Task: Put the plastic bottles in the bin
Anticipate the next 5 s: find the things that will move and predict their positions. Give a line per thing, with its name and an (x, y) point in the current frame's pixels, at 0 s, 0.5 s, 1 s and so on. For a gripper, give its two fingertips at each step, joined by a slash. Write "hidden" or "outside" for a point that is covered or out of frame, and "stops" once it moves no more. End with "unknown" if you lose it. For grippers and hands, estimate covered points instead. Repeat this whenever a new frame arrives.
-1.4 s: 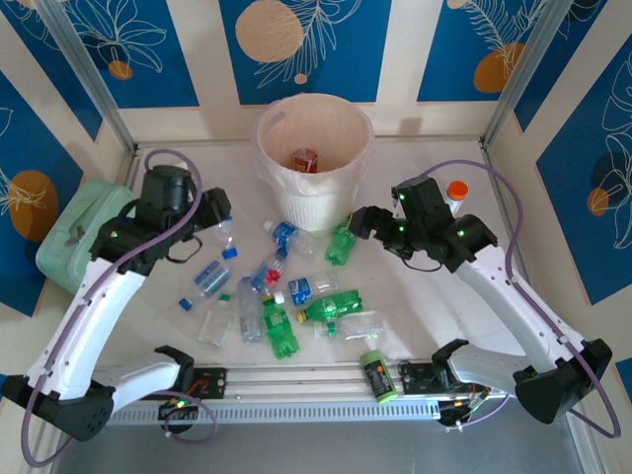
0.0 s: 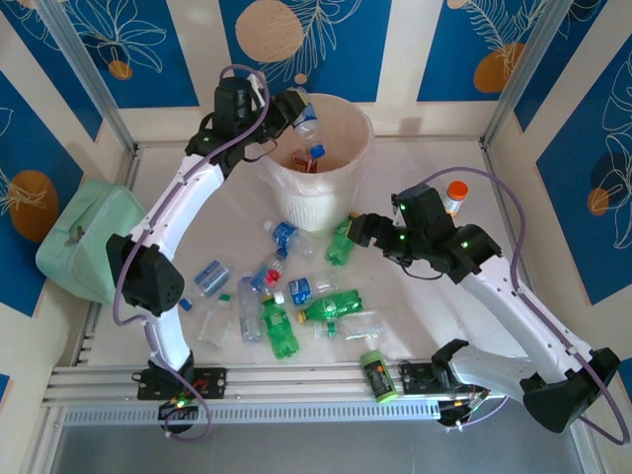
green bottle with yellow cap: (343, 241) (346, 243) (350, 244) (354, 246) (358, 247) (363, 245) (372, 241) (371, 209) (334, 201) (323, 183) (317, 161)
robot's left gripper: (292, 114)/(302, 103) (285, 116)/(305, 97) (248, 137)/(270, 127) (247, 186)/(269, 178) (248, 189)/(269, 180) (248, 189)/(269, 181) (248, 192)/(269, 183) (258, 186)/(277, 177) (282, 182)/(296, 175) (258, 186)/(279, 179) (238, 207)/(263, 197)
robot's right gripper: (353, 233)/(381, 245) (353, 233)/(381, 246) (347, 241)/(378, 254) (343, 250)/(372, 264) (345, 251)/(370, 263) (348, 253)/(367, 263) (359, 249)/(377, 259) (365, 221)/(381, 227) (323, 219)/(338, 219) (316, 173)/(332, 175) (313, 138)/(330, 143)

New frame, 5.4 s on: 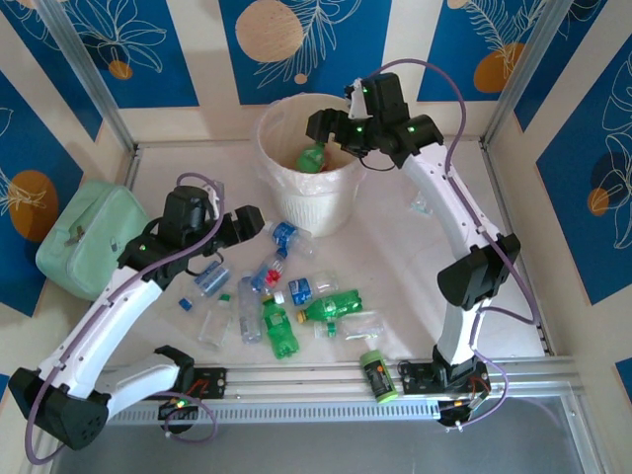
green bottle with yellow cap: (312, 158) (309, 165) (305, 173) stops
robot's left gripper: (234, 228)/(259, 218) (227, 239)/(253, 228) (193, 262)/(220, 240) (192, 275)/(217, 252) (200, 290)/(226, 271) (242, 277)/(274, 272) (255, 262)/(287, 271) (253, 267)/(284, 281) (252, 271)/(282, 287) stops
robot's right gripper: (310, 131)/(335, 141) (308, 151)/(335, 156) (326, 235)/(354, 233) (323, 249)/(352, 249) (325, 250)/(354, 252) (328, 248)/(356, 251) (332, 246)/(360, 251) stops

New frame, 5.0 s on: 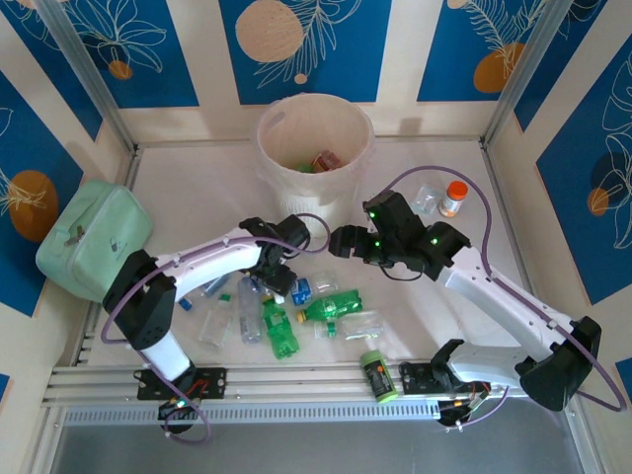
Fiji bottle with red flower label: (270, 271) (270, 271) (268, 270) (280, 240) (302, 221) (335, 213) (337, 199) (339, 186) (341, 168) (340, 133) (333, 132)
robot's left gripper: (254, 272)/(280, 287) (256, 272)/(277, 285) (256, 272)/(274, 283) (258, 253)/(278, 261) (295, 233)/(312, 237) (324, 224)/(333, 225) (324, 219)/(333, 220) (316, 221)/(334, 224) (251, 206)/(281, 202) (229, 223)/(260, 211) (204, 248)/(236, 231)
robot's right gripper: (335, 245)/(364, 251) (336, 245)/(363, 250) (336, 245)/(363, 250) (341, 228)/(367, 236) (341, 191)/(361, 206) (335, 183)/(351, 197) (334, 187)/(347, 197) (336, 187)/(347, 196) (346, 145)/(356, 154) (355, 101)/(365, 112) (330, 90)/(347, 104)

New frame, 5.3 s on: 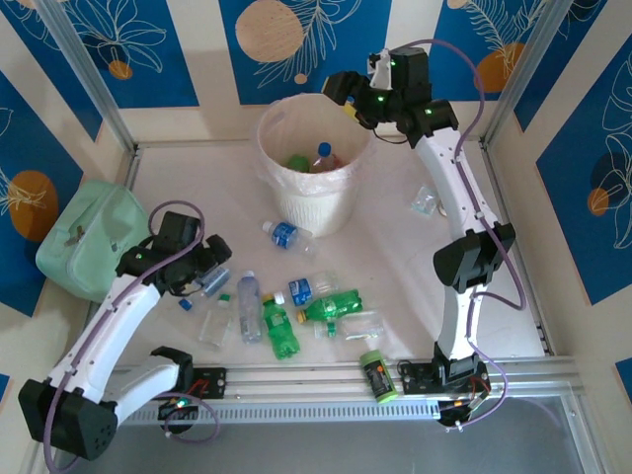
Fiji bottle with red flower label: (324, 162) (338, 157) stops
clear square bottle with green neck band: (217, 320) (217, 320) (217, 320) (217, 320) (219, 320) (226, 302) (260, 243) (297, 212) (308, 205) (317, 173) (326, 153)
robot's left gripper: (190, 275)/(221, 253) (187, 301)/(213, 277) (193, 325)/(230, 310) (199, 330)/(235, 320) (210, 324)/(236, 317) (214, 316)/(234, 311) (253, 237)/(270, 234) (293, 210)/(305, 212) (300, 206)/(311, 210) (273, 195)/(302, 202) (206, 242)/(244, 232)
robot's right gripper: (325, 91)/(344, 107) (317, 159)/(342, 167) (339, 209)/(365, 217) (342, 210)/(367, 219) (350, 209)/(375, 220) (352, 209)/(377, 220) (331, 194)/(354, 204) (307, 168)/(329, 175) (305, 169)/(318, 172) (313, 152)/(322, 155) (344, 92)/(353, 99)

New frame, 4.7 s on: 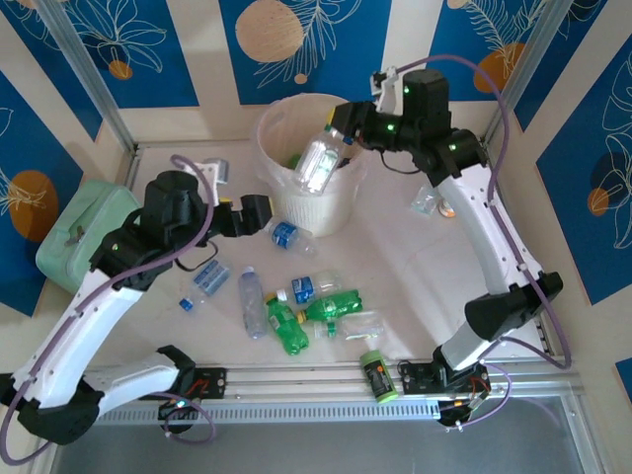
clear square bottle with green neck band: (321, 158) (329, 150) (321, 161) (314, 171) (314, 171) (314, 171) (314, 171) (314, 171) hidden hidden hidden
tall clear bottle with white cap: (253, 303) (253, 303) (253, 303) (253, 303) (253, 303) (252, 289) (249, 221) (252, 165) (280, 161) (308, 158) (319, 156)
robot's left gripper: (233, 202)/(269, 202) (206, 259)/(243, 247) (219, 285)/(250, 275) (233, 288)/(260, 282) (242, 285)/(264, 282) (244, 284)/(261, 281) (229, 224)/(247, 221) (249, 126)/(265, 119) (295, 100)/(306, 89) (292, 115)/(312, 92) (283, 119)/(305, 100)
robot's right gripper: (329, 120)/(338, 125) (345, 94)/(355, 101) (337, 99)/(357, 114) (351, 149)/(371, 158) (344, 200)/(363, 208) (340, 203)/(360, 211) (351, 199)/(370, 208) (358, 206)/(377, 214) (361, 212)/(380, 220) (362, 217)/(382, 226) (361, 258)/(387, 266)

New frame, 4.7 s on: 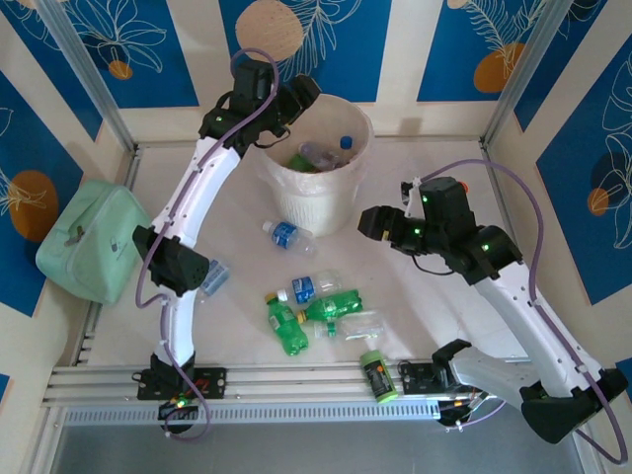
clear square bottle with green neck band: (352, 327) (352, 327) (352, 327) (350, 321) (346, 315) (346, 314) (348, 314) (351, 308) (350, 256) (340, 172) (326, 135)
green bottle with yellow cap: (332, 306) (332, 306) (332, 306) (327, 300) (321, 289) (321, 289) (322, 289) (328, 292) stops
blue-label bottle with white cap: (311, 287) (311, 287) (311, 287) (308, 281) (302, 273) stops
robot's left gripper: (293, 115)/(313, 92) (265, 150)/(288, 136) (247, 247)/(271, 235) (227, 283)/(252, 267) (225, 289)/(250, 274) (227, 286)/(252, 270) (226, 285)/(251, 270) (229, 291)/(254, 277) (241, 294)/(264, 281) (240, 278)/(264, 265) (233, 271)/(259, 259)
robot's right gripper: (361, 223)/(383, 232) (358, 282)/(386, 288) (351, 328)/(385, 325) (348, 328)/(381, 323) (338, 298)/(371, 296) (341, 293)/(371, 300) (347, 298)/(371, 305) (352, 295)/(370, 301) (354, 228)/(373, 235) (344, 123)/(359, 132) (335, 109)/(348, 120)

